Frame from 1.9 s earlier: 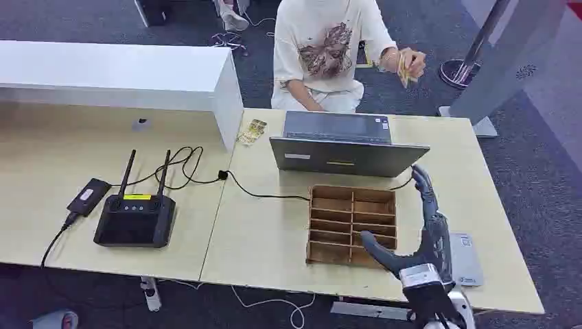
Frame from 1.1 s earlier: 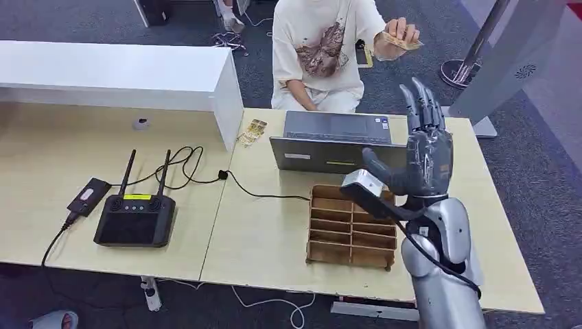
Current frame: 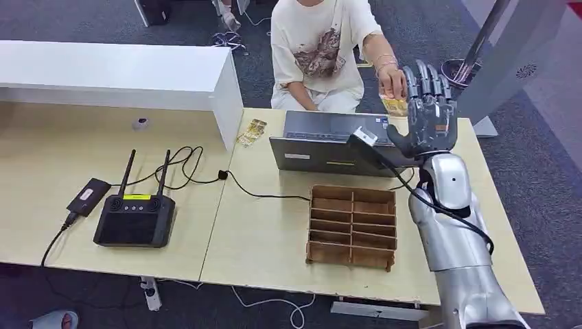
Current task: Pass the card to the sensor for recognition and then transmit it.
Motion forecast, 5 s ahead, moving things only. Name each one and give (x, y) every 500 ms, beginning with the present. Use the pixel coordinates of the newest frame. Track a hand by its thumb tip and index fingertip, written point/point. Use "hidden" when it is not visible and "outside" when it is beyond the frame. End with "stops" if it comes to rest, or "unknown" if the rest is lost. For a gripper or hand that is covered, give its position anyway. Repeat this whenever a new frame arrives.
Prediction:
yellow printed card: (396, 104) (405, 102) (415, 99) (422, 99) (436, 91) (473, 85) (510, 105) (512, 147) (528, 194) (548, 239) (552, 244)
robot hand: (391, 129)/(406, 68) (405, 119)/(415, 78) (419, 108)/(423, 87) (428, 102)/(428, 93) (447, 96)/(450, 87) (490, 94)/(496, 85) (532, 115)/(539, 105) (533, 157)/(542, 146) (547, 202)/(558, 192) (570, 243)/(578, 237) (575, 250)/(581, 242)
human hand on the right: (382, 90)/(388, 95) (393, 93)/(402, 92) (404, 96)/(416, 90) (379, 77)/(379, 79) (343, 87)/(336, 93) (329, 107)/(324, 112) stops

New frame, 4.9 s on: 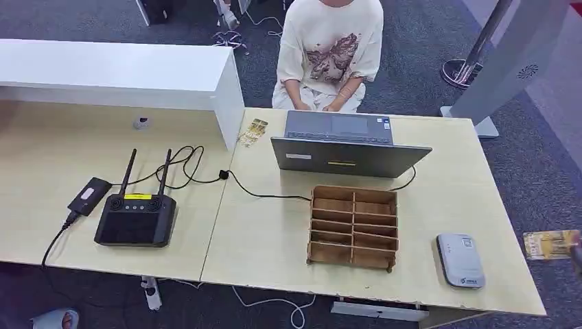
yellow printed card: (552, 244) (552, 244) (500, 251) (468, 255) (466, 255) (464, 255) (478, 235) (482, 222) (479, 215) (468, 203) (447, 190)
robot hand: (575, 250)/(581, 242) (575, 250)/(581, 242) (520, 255)/(525, 246) (486, 258)/(490, 248) (484, 258)/(488, 248) (482, 257)/(486, 248) (498, 239)/(502, 229) (503, 227)/(507, 216) (499, 219)/(504, 207) (487, 207)/(492, 196) (464, 195)/(470, 185)

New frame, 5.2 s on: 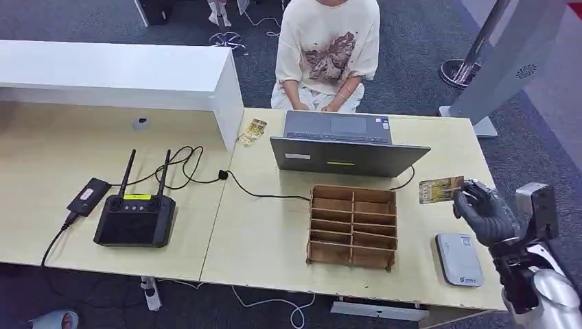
yellow printed card: (442, 190) (439, 190) (441, 184) (435, 189) (442, 198) (452, 207) (468, 223) (491, 247) (515, 272) (523, 278) (513, 270)
robot hand: (458, 195)/(465, 185) (455, 195)/(462, 186) (457, 190)/(465, 180) (451, 196)/(458, 186) (458, 204)/(465, 195) (470, 213)/(476, 204) (487, 228)/(492, 219) (512, 253)/(518, 244) (537, 278)/(544, 269) (545, 285)/(553, 276) (534, 276)/(541, 267)

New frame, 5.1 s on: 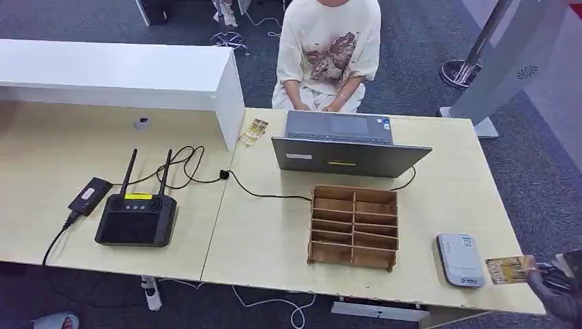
yellow printed card: (511, 269) (493, 264) (485, 264) (479, 261) (474, 259) (472, 259) (469, 259) (467, 258) (467, 254) (474, 240) (489, 210)
robot hand: (532, 275)/(539, 266) (512, 270)/(519, 261) (504, 268)/(510, 260) (498, 266)/(504, 257) (492, 264)/(498, 255) (489, 264)/(495, 255) (485, 263)/(492, 255) (483, 262)/(490, 254) (485, 258)/(491, 250) (493, 245)/(498, 236) (511, 216)/(517, 205)

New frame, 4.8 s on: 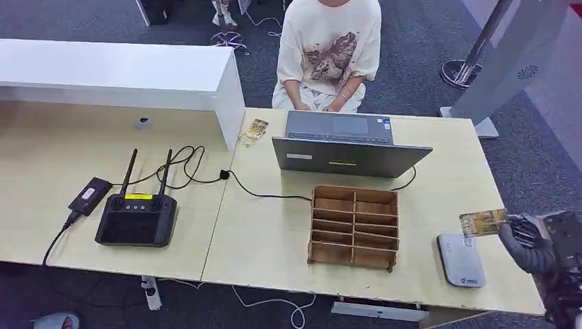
yellow printed card: (484, 223) (497, 191) (488, 172) (473, 141) (457, 115) (444, 103) (434, 94) (412, 80) (400, 84) (372, 77) (342, 75)
robot hand: (504, 228)/(509, 218) (522, 197)/(528, 185) (514, 178)/(520, 165) (496, 146)/(502, 133) (476, 118)/(482, 104) (462, 105)/(468, 91) (451, 96)/(455, 83) (427, 85)/(429, 71) (413, 89)/(413, 74) (400, 90)/(409, 61) (388, 88)/(414, 39)
human hand on the right: (325, 108)/(321, 115) (325, 108)/(321, 115) (325, 108)/(321, 115) (325, 108)/(321, 115) (328, 104)/(325, 110) (356, 87)/(357, 94) (402, 91)/(417, 102) (399, 91)/(405, 110) (390, 86)/(395, 100) (364, 75)/(364, 84) (335, 70)/(329, 75)

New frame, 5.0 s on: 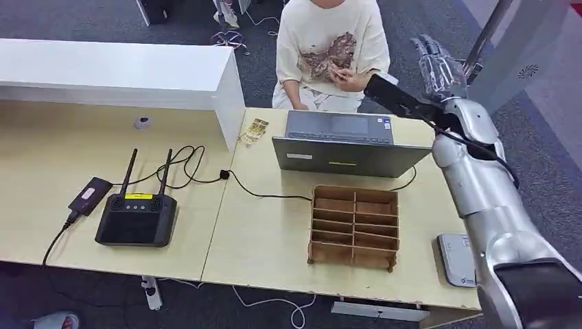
yellow printed card: (342, 75) (342, 109) hidden hidden hidden hidden hidden hidden hidden hidden hidden
robot hand: (388, 88)/(414, 39) (403, 99)/(433, 36) (408, 122)/(448, 57) (448, 170)/(493, 89) (536, 263)/(569, 155) (566, 291)/(581, 182) outside outside (493, 264)/(580, 245) (492, 271)/(568, 217) (453, 313)/(484, 218)
human hand on the right: (335, 70)/(329, 75) (336, 106)/(332, 110) stops

